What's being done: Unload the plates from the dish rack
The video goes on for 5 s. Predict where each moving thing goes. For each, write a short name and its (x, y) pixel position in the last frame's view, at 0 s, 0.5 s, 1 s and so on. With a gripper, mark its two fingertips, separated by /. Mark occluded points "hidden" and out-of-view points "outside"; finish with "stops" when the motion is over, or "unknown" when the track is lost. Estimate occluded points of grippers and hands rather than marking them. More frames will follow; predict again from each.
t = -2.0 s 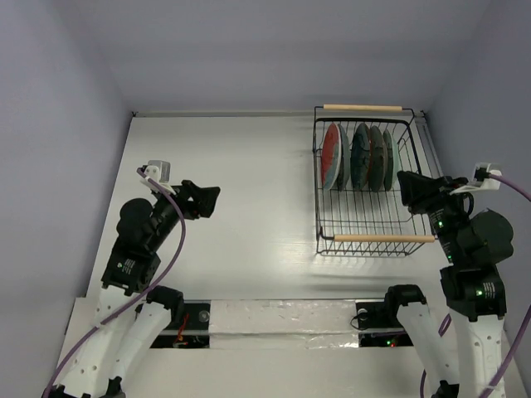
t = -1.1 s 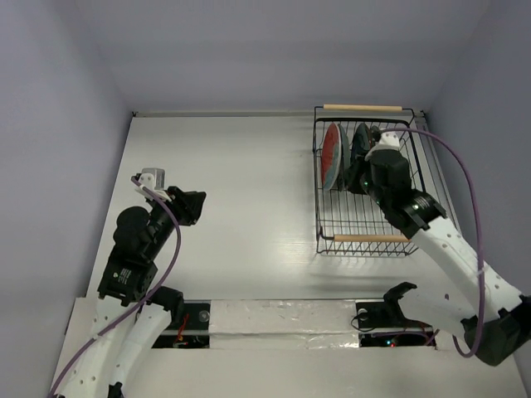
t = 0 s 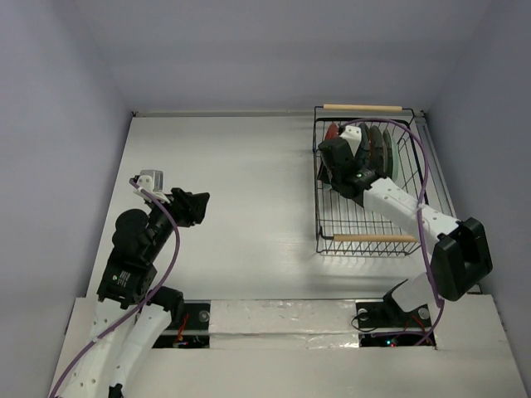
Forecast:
red plate with teal flower: (331, 157) (331, 157) (331, 157) (331, 157) (336, 151) (342, 145) (348, 139) (328, 125) (232, 181) (227, 190) (233, 194)
right gripper: (319, 177)/(333, 184) (326, 175)/(339, 182) (324, 174)/(336, 180) (323, 172)/(334, 177) (331, 167)/(340, 171) (339, 162)/(348, 165) (348, 156)/(355, 159) (343, 147)/(349, 151) (248, 176)/(253, 181) (244, 187)/(249, 192) (253, 198)/(259, 203)

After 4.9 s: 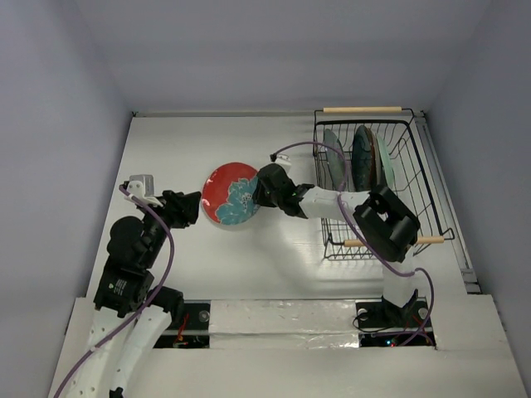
white plate with blue floral rim: (336, 160) (336, 160) (336, 160) (336, 160) (337, 160) (343, 156) (353, 131) (282, 150) (232, 177) (230, 187) (232, 192)
right gripper: (252, 197)/(256, 202) (256, 201)/(267, 204) (314, 160)/(326, 164) (317, 159)/(331, 162) (320, 160)/(331, 162) (329, 155)/(337, 156) (352, 141)/(359, 143) (296, 152)/(302, 157) (252, 171)/(257, 178) (249, 183)/(254, 189) (249, 190)/(257, 195)

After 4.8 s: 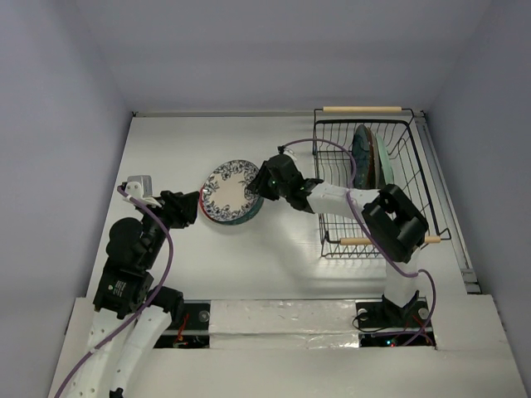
dark teal plate: (362, 158) (362, 158) (362, 158) (362, 158) (362, 158) (362, 158) (363, 158) (364, 150) (355, 140) (312, 137) (251, 161)
grey reindeer plate: (373, 161) (373, 161) (373, 161) hidden hidden (373, 161) (374, 161) (374, 160) (367, 160) hidden (361, 161)
right gripper: (248, 187)/(254, 193) (252, 195)/(262, 199) (288, 179)/(300, 182) (341, 162)/(353, 166) (354, 171)/(366, 174) (358, 171)/(367, 173) (361, 167)/(368, 170) (366, 164)/(373, 167) (367, 159)/(373, 165) (331, 153)/(337, 161) (270, 170)/(279, 176)

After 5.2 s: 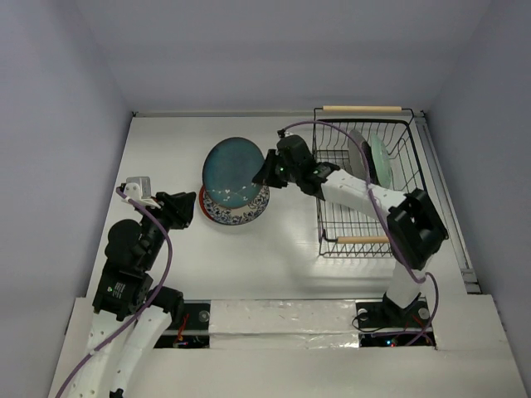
dark teal plate: (234, 172) (233, 184) (232, 190) stops
right gripper: (253, 180)/(262, 184) (251, 192)/(258, 196) (241, 196)/(259, 202) (243, 207)/(263, 208) (294, 171)/(299, 186) (337, 147)/(349, 152) (336, 153)/(350, 156) (341, 152)/(352, 154) (348, 148)/(358, 150) (361, 142)/(370, 146) (355, 145)/(366, 148)

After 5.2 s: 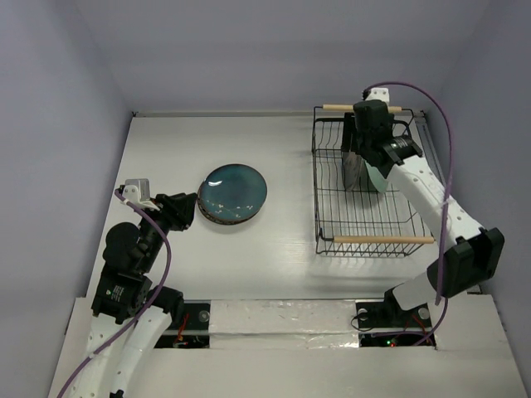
grey reindeer plate: (353, 158) (353, 158) (353, 156) (362, 142) (377, 142) (384, 141) (387, 129) (382, 124) (321, 131) (247, 155) (231, 177)
pale green plate: (377, 164) (377, 164) (377, 163) (380, 163) (387, 161) (389, 161) (387, 160) (357, 172) stops
right gripper: (343, 150)/(356, 152) (348, 154)/(358, 155) (350, 152)/(358, 153) (363, 141)/(369, 143) (369, 141)/(376, 143) (374, 138)/(381, 142) (392, 130)/(397, 134) (389, 129)/(396, 134) (335, 131)/(343, 138) (263, 147)/(271, 153) (246, 170)/(254, 175)

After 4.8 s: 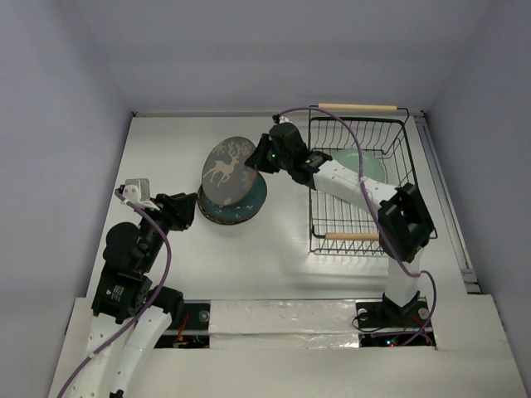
grey reindeer plate: (230, 171) (233, 185) (233, 192) stops
right gripper: (246, 163)/(253, 167) (246, 179)/(254, 183) (239, 193)/(259, 197) (261, 201)/(280, 199) (348, 158)/(361, 163) (339, 167)/(352, 168) (329, 177)/(343, 174) (324, 183)/(339, 179) (326, 188)/(340, 183) (328, 193)/(342, 188) (326, 197)/(341, 191)

